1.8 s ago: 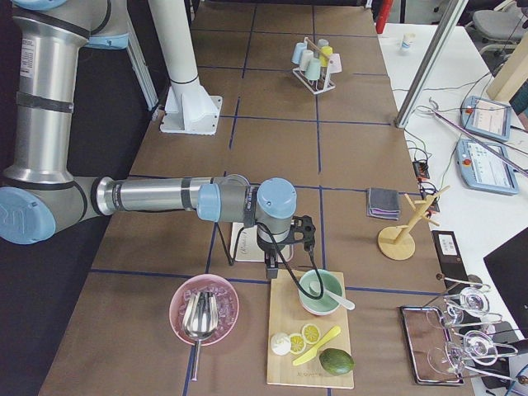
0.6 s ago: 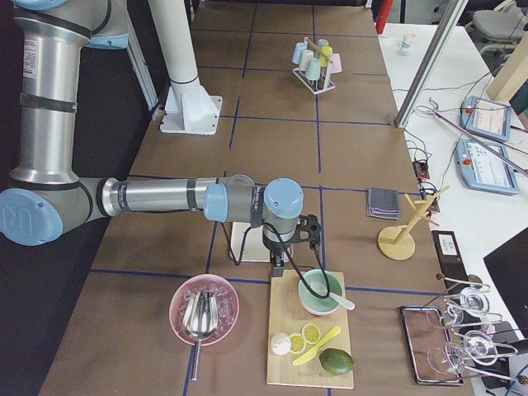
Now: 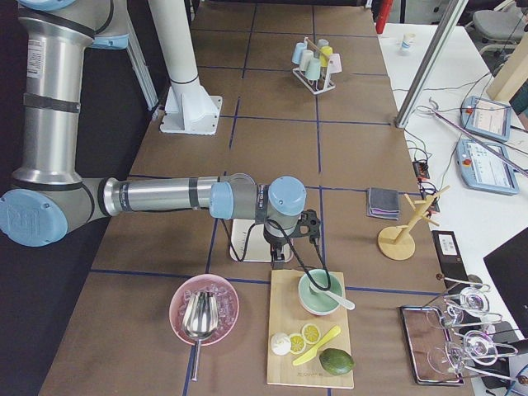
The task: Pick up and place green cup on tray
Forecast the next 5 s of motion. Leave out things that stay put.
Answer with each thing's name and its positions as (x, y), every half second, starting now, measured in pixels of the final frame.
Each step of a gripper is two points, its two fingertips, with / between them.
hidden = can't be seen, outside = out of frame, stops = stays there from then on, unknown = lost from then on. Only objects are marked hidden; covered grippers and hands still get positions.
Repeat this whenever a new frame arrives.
cream rectangular tray: (262, 224) (262, 224) (262, 224) (262, 224) (262, 224) (262, 224) (262, 224) (262, 224) (262, 224) (264, 217) (266, 209)
robot's right gripper: (271, 236)/(275, 263) (269, 233)/(273, 259) (268, 245)/(271, 270) (267, 241)/(267, 265) (260, 240)/(261, 264) (257, 246)/(257, 268) (256, 251)/(256, 269) (257, 256)/(257, 267) (257, 259)/(257, 265) (260, 259)/(260, 261) (265, 231)/(265, 232)

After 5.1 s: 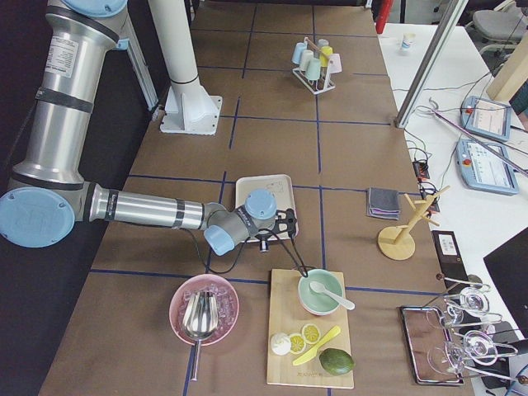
cream rectangular tray: (266, 208) (280, 153) (283, 133) (283, 117) (280, 115) (277, 114) (276, 114) (276, 116) stops
robot's right gripper: (267, 223)/(267, 224) (277, 183)/(277, 184) (275, 159)/(275, 160) (276, 142)/(276, 142) (270, 132)/(270, 132) (268, 133)/(268, 134) (269, 133)/(269, 133) (269, 134)/(268, 135) (269, 136)/(269, 137) (269, 136)/(269, 137) (271, 131)/(270, 140)

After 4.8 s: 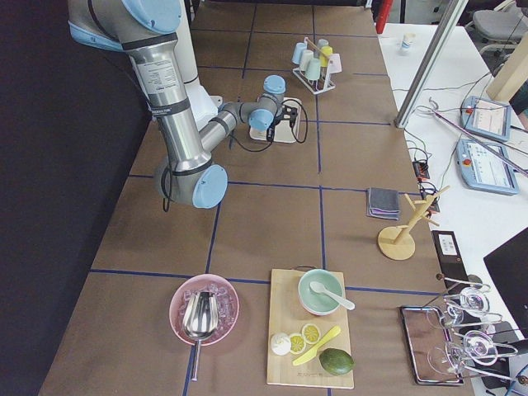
robot's left gripper: outside outside outside (306, 4)/(294, 14) (306, 16)/(291, 28) (307, 31)/(292, 42) (309, 44)/(293, 54) (315, 55)/(300, 60) (317, 67)/(302, 65) (314, 69)/(300, 63) (311, 74)/(297, 68)
robot's right gripper: (270, 135)/(269, 140) (275, 126)/(272, 142) (280, 132)/(276, 149) (280, 136)/(276, 154) (284, 139)/(280, 157) (290, 153)/(287, 172) (291, 162)/(288, 183) (289, 165)/(285, 186) (285, 168)/(281, 189) stops

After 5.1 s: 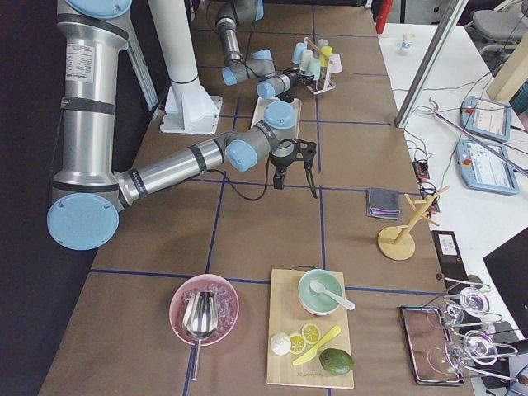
green cup: (313, 69) (313, 69) (313, 69) (313, 69) (313, 69) (315, 66) (318, 62) (316, 49) (314, 42) (310, 45) (306, 59)
robot's left gripper: (312, 75)/(298, 69) (315, 76)/(302, 70) (318, 73)/(305, 67) (318, 73)/(305, 68) (319, 73)/(306, 68) (319, 72)/(309, 68) (321, 68)/(312, 65) (321, 54)/(312, 52) (319, 38)/(310, 41) (316, 39)/(307, 50) (316, 50)/(310, 61)

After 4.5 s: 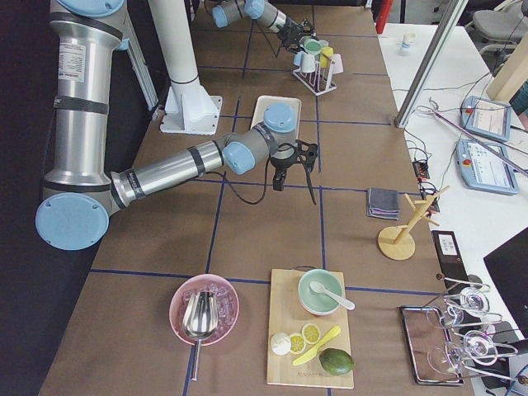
green cup: (310, 45) (306, 60) (301, 74) (294, 86) (284, 94) (278, 100) (277, 102) (277, 104) (278, 105) stops
robot's left gripper: (316, 40)/(307, 51) (316, 51)/(310, 62) (309, 70)/(303, 77) (298, 83)/(292, 89) (286, 93)/(279, 99) (282, 97)/(275, 103) (282, 98)/(275, 105) (282, 101)/(275, 108) stops
robot's right gripper: (286, 165)/(281, 188) (288, 170)/(282, 193) (287, 176)/(282, 199) (287, 177)/(282, 200) (288, 177)/(283, 200) (288, 177)/(283, 200) (289, 178)/(283, 201) (288, 181)/(283, 204) stops

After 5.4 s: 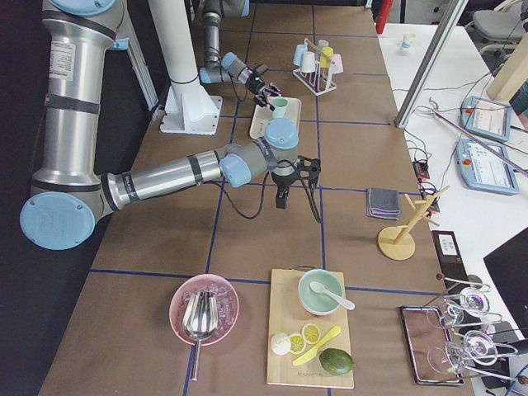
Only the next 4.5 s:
robot's left gripper: (282, 101)/(274, 109) (282, 103)/(273, 111) (282, 100)/(272, 110) (282, 82)/(269, 92) (295, 61)/(284, 72) (311, 52)/(303, 63) (324, 41)/(319, 54) (314, 23)/(310, 35) outside/(304, 9) outside
robot's right gripper: (288, 182)/(283, 205) (288, 182)/(284, 205) (289, 182)/(284, 205) (289, 182)/(284, 205) (289, 183)/(285, 206) (292, 183)/(287, 207) (292, 182)/(288, 206) (292, 182)/(288, 206) (292, 186)/(288, 211) (285, 208)/(284, 233)

